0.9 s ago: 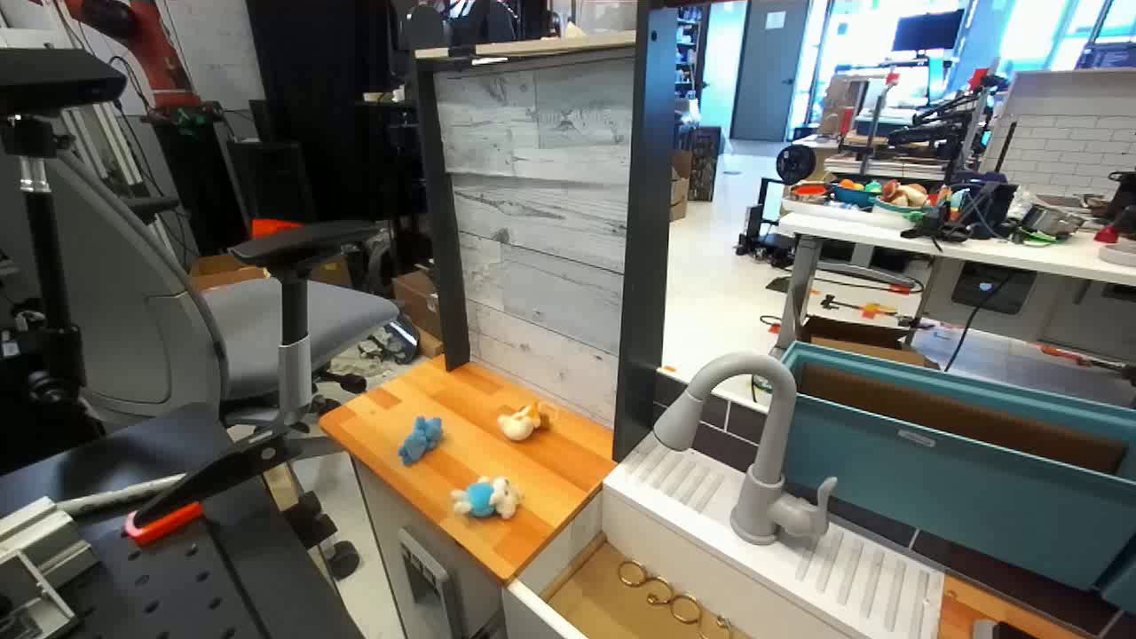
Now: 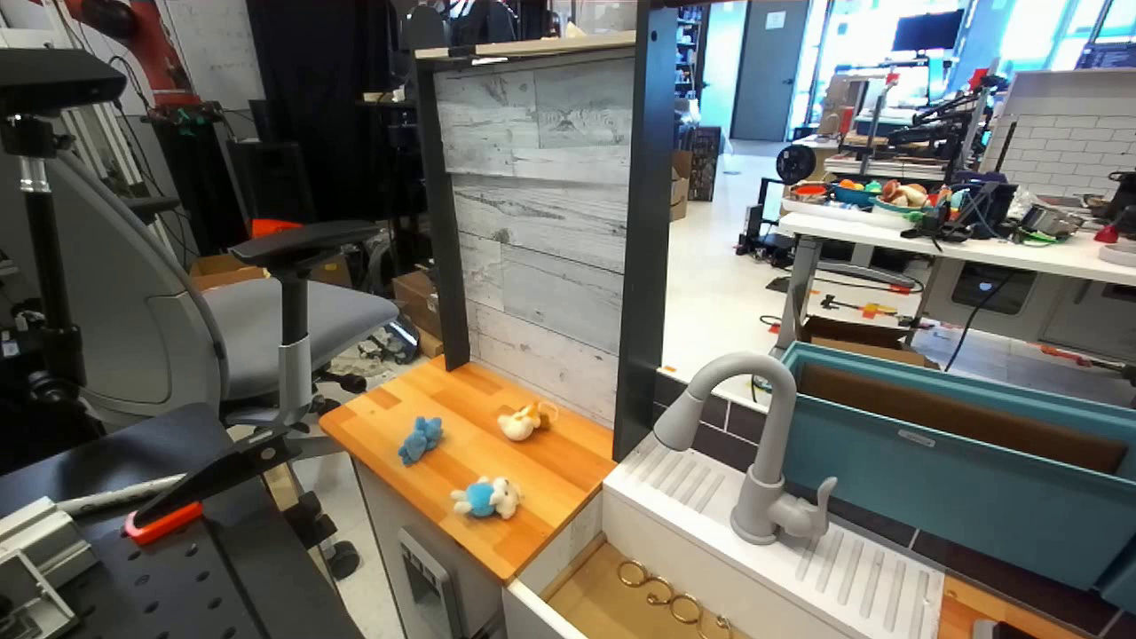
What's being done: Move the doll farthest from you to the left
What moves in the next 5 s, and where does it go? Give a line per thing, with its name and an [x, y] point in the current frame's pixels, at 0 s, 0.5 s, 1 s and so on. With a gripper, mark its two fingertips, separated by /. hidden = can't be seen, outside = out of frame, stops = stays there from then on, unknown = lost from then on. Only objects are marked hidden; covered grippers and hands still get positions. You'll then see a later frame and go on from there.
white and orange plush doll: [524, 421] [524, 421] [524, 421] [524, 421] [524, 421] [524, 421] [524, 421] [523, 421] [519, 422] [492, 394] [461, 362]
gripper: outside outside [311, 36]/[231, 22] [446, 190]/[382, 168] [494, 292]/[442, 265] [525, 355]/[478, 330] [545, 396]/[501, 372] [556, 430]/[512, 406] [542, 438]/[500, 414] [527, 442]/[503, 428] [468, 392]/[460, 388]

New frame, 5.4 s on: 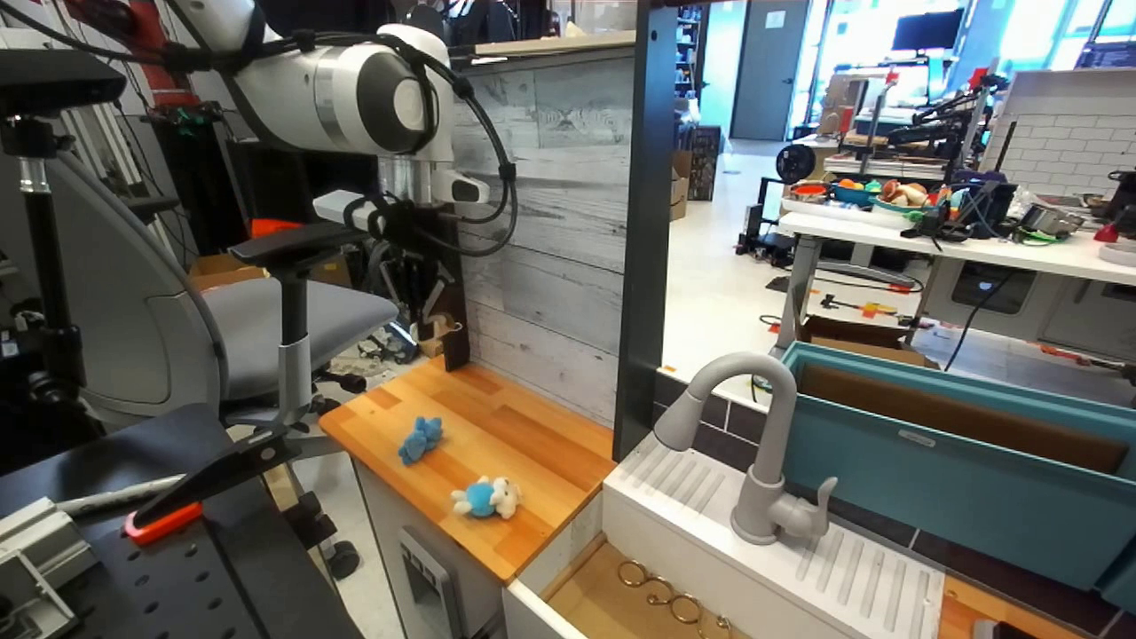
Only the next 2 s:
white and orange plush doll: [437, 335] [440, 349] [444, 362] [459, 384] [458, 396]
gripper: [429, 337]/[423, 335] [436, 343]/[430, 341] [438, 376]/[432, 373] [453, 400]/[447, 397] [472, 404]/[449, 393]

